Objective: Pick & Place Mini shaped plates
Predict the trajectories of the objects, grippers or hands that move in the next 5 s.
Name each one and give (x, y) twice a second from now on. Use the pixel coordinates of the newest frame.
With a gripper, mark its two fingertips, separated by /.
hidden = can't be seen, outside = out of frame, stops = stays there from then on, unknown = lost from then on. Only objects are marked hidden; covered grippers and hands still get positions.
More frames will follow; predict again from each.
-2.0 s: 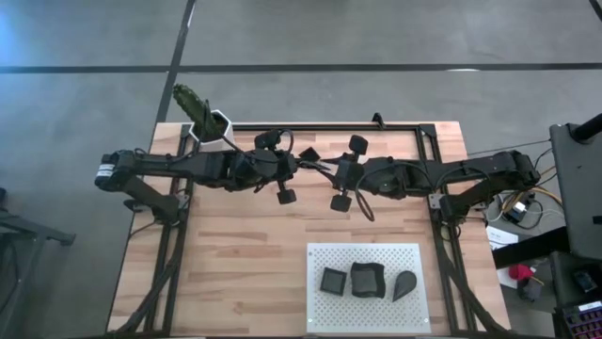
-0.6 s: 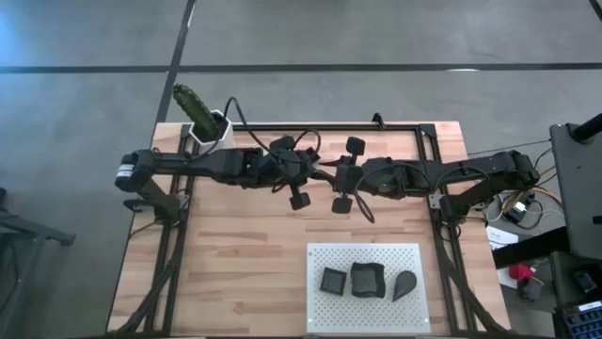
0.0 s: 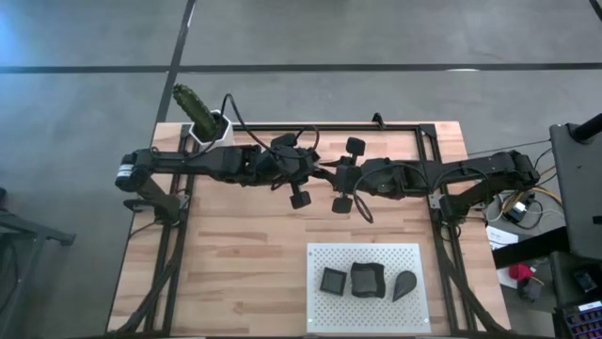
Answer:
black teardrop-shaped mini plate: (322, 173) (323, 173) (324, 172) (334, 168) (354, 183) (376, 203) (390, 219) (394, 200) (391, 162) (388, 161) (385, 163)
robot's left gripper: (317, 169)/(317, 170) (317, 170)/(317, 170) (317, 169)/(318, 172) (316, 165)/(318, 173) (313, 164)/(315, 171) (312, 164)/(313, 172) (310, 167)/(311, 175) (322, 180)/(322, 188) (339, 171)/(340, 179) (360, 164)/(362, 172) (367, 151)/(370, 158)
robot's right gripper: (319, 172)/(321, 165) (321, 170)/(322, 165) (321, 167)/(321, 166) (328, 163)/(328, 163) (360, 167)/(360, 167) (376, 194)/(377, 194) (395, 223)/(395, 223) (388, 193)/(388, 193) (397, 147)/(398, 147) (391, 153)/(392, 153) (389, 155)/(390, 155)

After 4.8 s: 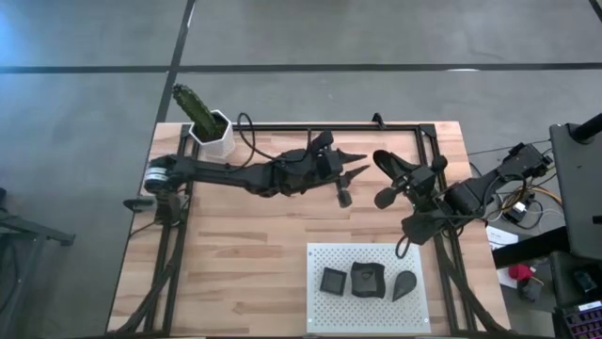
black teardrop-shaped mini plate: (386, 163) (385, 163) (385, 163) (385, 163) (385, 163) (381, 167) (378, 171) (376, 175) stops
robot's left gripper: (366, 156)/(369, 164) (367, 144)/(371, 151) (371, 149)/(373, 156) (375, 147)/(378, 155) (376, 150)/(376, 151) (376, 153)/(376, 153) (373, 160)/(373, 160) (372, 168)/(372, 168) stops
robot's right gripper: (390, 154)/(390, 154) (389, 155)/(389, 155) (389, 155)/(389, 155) (389, 155)/(389, 155) (389, 155)/(389, 155) (383, 161)/(391, 156) (374, 175)/(380, 167) (374, 177)/(379, 169) stops

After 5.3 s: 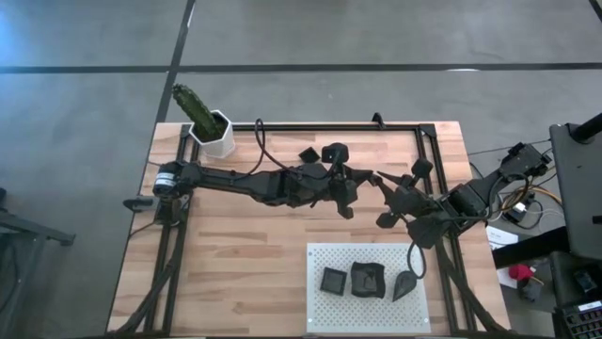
black teardrop-shaped mini plate: (374, 180) (374, 179) (374, 179) (382, 199) (392, 224) (402, 249) (412, 272) (411, 283) (404, 287) stops
robot's left gripper: (372, 174)/(372, 174) (372, 176)/(372, 176) (369, 169)/(370, 175) (358, 163)/(360, 170) (350, 160)/(352, 167) (347, 160)/(350, 167) (347, 160)/(350, 167) (347, 161)/(350, 168) (347, 161)/(350, 167) (347, 161)/(350, 167) (342, 158)/(345, 164)
robot's right gripper: (375, 176)/(378, 171) (377, 172)/(377, 172) (378, 171)/(378, 170) (382, 178)/(382, 178) (398, 206)/(398, 206) (405, 238)/(406, 238) (421, 264)/(422, 264) (415, 272)/(416, 272) (407, 277)/(412, 277) (403, 274)/(407, 274) (393, 249)/(394, 248)

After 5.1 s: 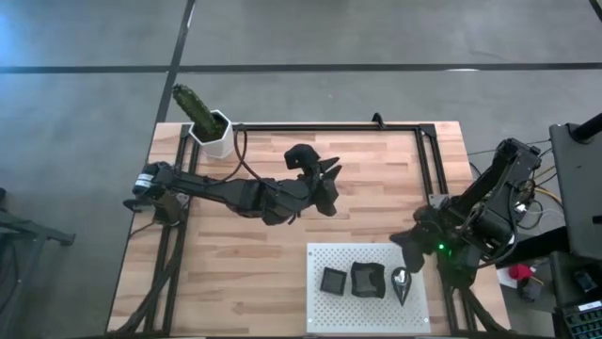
robot's left gripper: (339, 158)/(341, 164) (311, 161)/(314, 167) (299, 150)/(302, 156) (286, 133)/(289, 137) (296, 136)/(298, 140) (299, 142)/(301, 146) (299, 149)/(302, 152) (302, 149)/(304, 152) (301, 150)/(304, 153) (303, 154)/(303, 154) (302, 146)/(302, 146)
robot's right gripper: (391, 239)/(392, 238) (390, 195)/(390, 195) (391, 184)/(391, 184) (391, 185)/(391, 185) (390, 186)/(390, 186) stops

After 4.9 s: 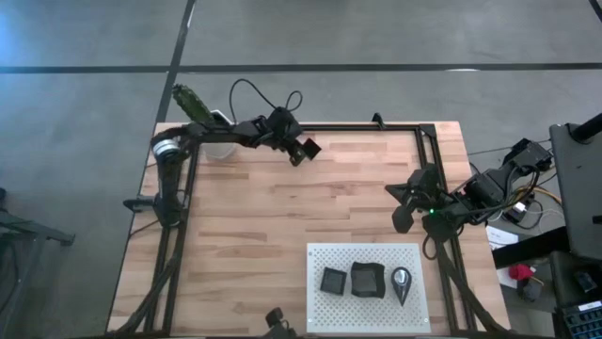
black square mini plate: (309, 149) (307, 171) (315, 214) (324, 255) (327, 275) (327, 280) stops
robot's left gripper: (303, 148)/(303, 148) (295, 157)/(295, 157) (312, 204)/(312, 204) (321, 244)/(321, 244) (325, 264)/(325, 264) (325, 271)/(325, 271) (325, 270)/(325, 270) (329, 266)/(326, 271) (331, 239)/(331, 239) (316, 222)/(316, 222) (280, 204)/(280, 204)
robot's right gripper: (386, 187)/(386, 187) (386, 187)/(386, 187) (386, 188)/(386, 188) (386, 188)/(386, 188) (386, 188)/(386, 188) (386, 189)/(386, 188) (386, 189)/(386, 188) (386, 188)/(386, 188) (389, 191)/(389, 191) (400, 224)/(400, 224) (417, 227)/(417, 227)

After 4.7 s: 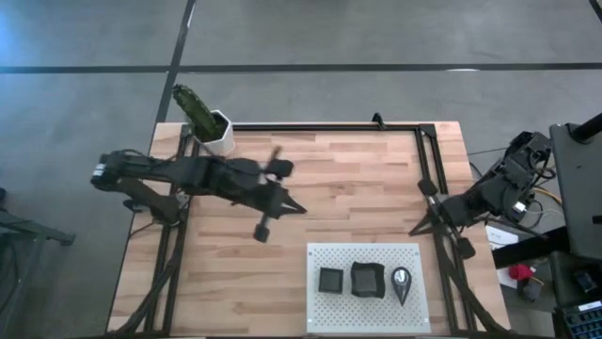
robot's left gripper: (307, 213)/(307, 213) (264, 199)/(264, 199) (238, 192)/(238, 192) (213, 185)/(213, 185) (202, 185)/(202, 185) (217, 193)/(217, 193) (231, 203)/(231, 203) (237, 206)/(237, 206) stops
robot's right gripper: (408, 235)/(408, 235) (422, 222)/(422, 222) (435, 209)/(435, 209) (439, 203)/(439, 203) (440, 202)/(440, 202) (428, 212)/(428, 212) (409, 229)/(409, 229) (400, 236)/(400, 236) (398, 242)/(398, 242) stops

